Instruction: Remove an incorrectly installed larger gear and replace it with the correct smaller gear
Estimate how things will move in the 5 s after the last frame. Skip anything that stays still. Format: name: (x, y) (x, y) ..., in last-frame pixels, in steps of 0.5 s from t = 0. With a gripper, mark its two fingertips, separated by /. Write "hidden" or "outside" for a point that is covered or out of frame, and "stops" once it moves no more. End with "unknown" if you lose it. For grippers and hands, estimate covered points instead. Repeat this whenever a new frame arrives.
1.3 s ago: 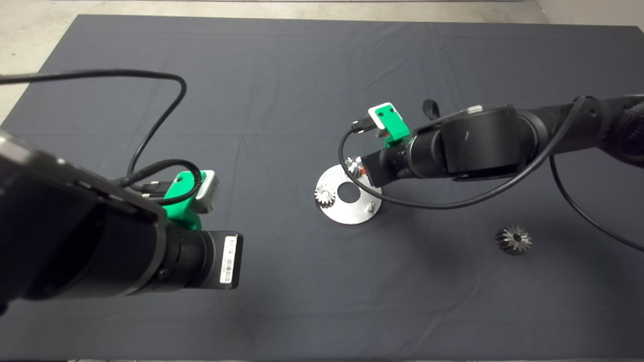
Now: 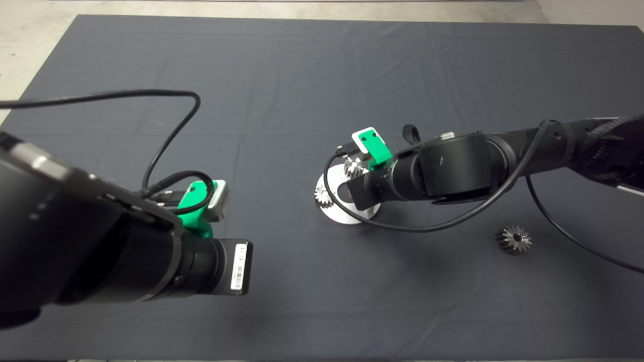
robot's left gripper: (233, 274)/(234, 274) (233, 274)/(235, 274) (234, 274)/(235, 274) (235, 272)/(236, 272) (236, 270)/(237, 270) (237, 270)/(238, 270) (238, 270)/(239, 270) (239, 268)/(240, 268) (240, 267)/(241, 267) (240, 267)/(241, 267) (241, 262)/(242, 261)
robot's right gripper: (355, 189)/(368, 183) (366, 191)/(379, 184) (377, 197)/(390, 191) (364, 186)/(377, 181) (357, 191)/(371, 185) (360, 199)/(373, 194) stops

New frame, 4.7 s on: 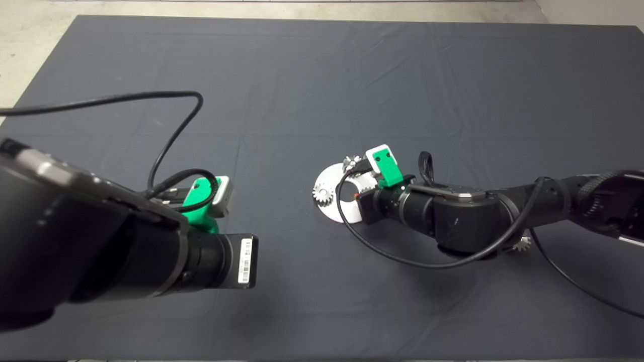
small silver gear: (366, 195) (369, 200) (370, 202) (370, 204) (371, 203) (370, 200) (370, 201) (367, 202) (365, 204) stops
robot's right gripper: (360, 195)/(373, 190) (361, 200)/(374, 195) (362, 203)/(375, 197) (361, 204)/(375, 198) (364, 202)/(377, 196) (364, 200)/(377, 194) (360, 201)/(374, 196) (358, 203)/(371, 197) (356, 206)/(369, 200) (355, 207)/(370, 201) (352, 211)/(371, 203)

